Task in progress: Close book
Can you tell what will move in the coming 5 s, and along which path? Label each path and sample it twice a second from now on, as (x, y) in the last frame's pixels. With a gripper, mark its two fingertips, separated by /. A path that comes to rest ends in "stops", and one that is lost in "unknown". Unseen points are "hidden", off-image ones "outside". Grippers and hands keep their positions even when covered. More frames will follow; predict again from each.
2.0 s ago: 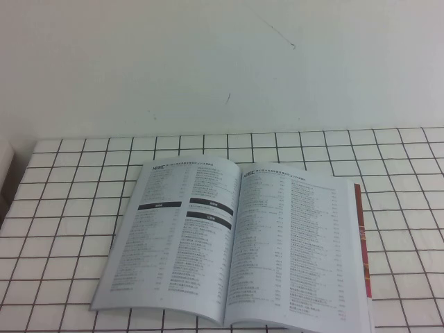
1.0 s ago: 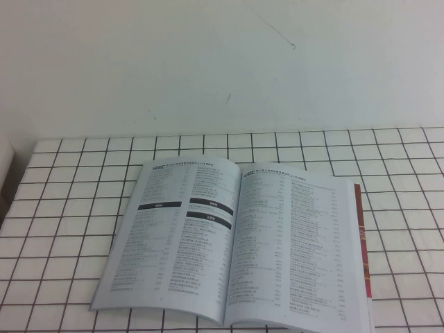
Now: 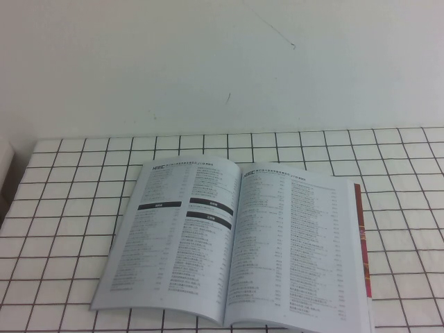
white HEEC catalogue book: (236, 245) (236, 245) (236, 245) (242, 244) (257, 242) (272, 241) (293, 240) (294, 246) stops
left gripper: outside outside outside (128, 227)/(128, 237) (163, 235)/(163, 244) (198, 242)/(198, 251) (230, 200)/(228, 212) (119, 183)/(117, 196) (19, 230)/(23, 245) outside outside
right gripper: outside outside outside (375, 237)/(379, 248) (348, 253)/(352, 263) (320, 268)/(325, 278) (354, 201)/(359, 212) outside outside outside outside

